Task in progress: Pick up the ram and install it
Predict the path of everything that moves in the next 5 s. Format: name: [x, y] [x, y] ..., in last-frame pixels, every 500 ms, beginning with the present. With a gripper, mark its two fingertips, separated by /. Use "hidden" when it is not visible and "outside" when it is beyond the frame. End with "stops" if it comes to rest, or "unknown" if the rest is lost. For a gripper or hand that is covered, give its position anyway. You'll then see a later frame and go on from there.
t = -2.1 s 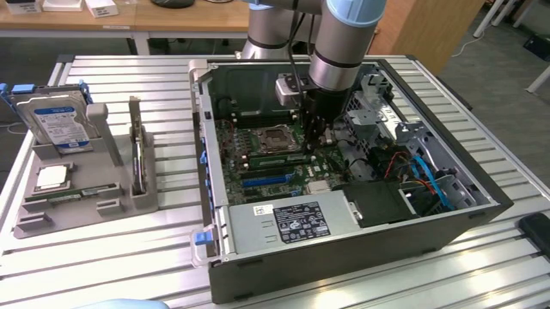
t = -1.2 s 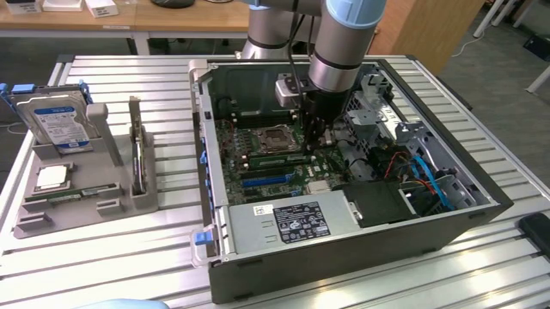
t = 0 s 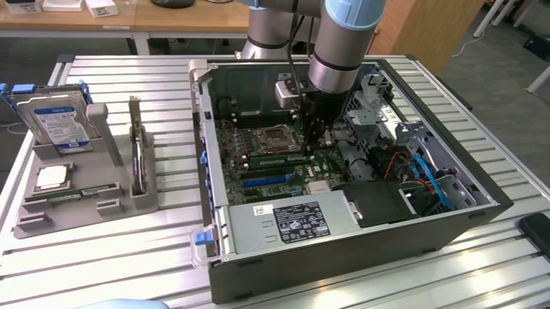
gripper: [306, 153]/[306, 154] [306, 152]/[306, 152] [304, 151]/[304, 151] [298, 152]/[298, 152] [291, 153]/[291, 153] [283, 154]/[283, 154] [276, 156]/[276, 156] [269, 157]/[269, 157] [264, 158]/[264, 158] stops

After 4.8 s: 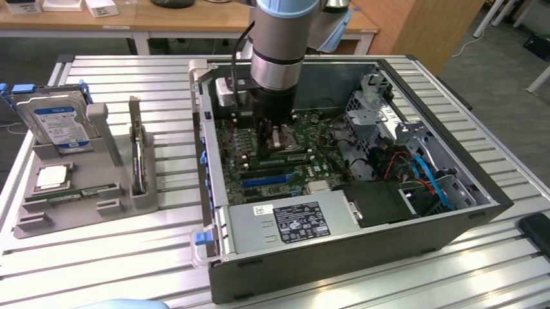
gripper: [262, 157]/[262, 157] [262, 158]/[262, 158] [262, 158]/[262, 158] [262, 159]/[262, 159] [263, 159]/[263, 159] [263, 159]/[263, 159] [263, 156]/[263, 156] [263, 154]/[263, 154] [265, 151]/[265, 151] [268, 148]/[268, 148] [271, 144]/[271, 144]

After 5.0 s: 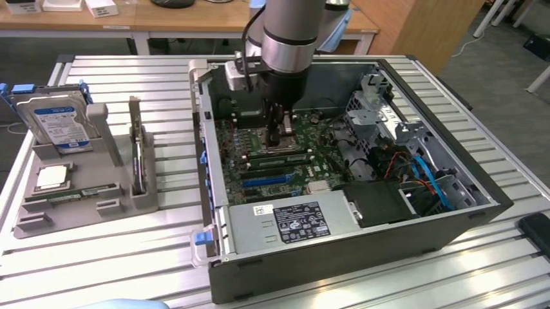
gripper: [271, 144]/[271, 144] [275, 140]/[275, 140] [279, 135]/[279, 135] [281, 131]/[281, 131] [284, 126]/[284, 127] stops

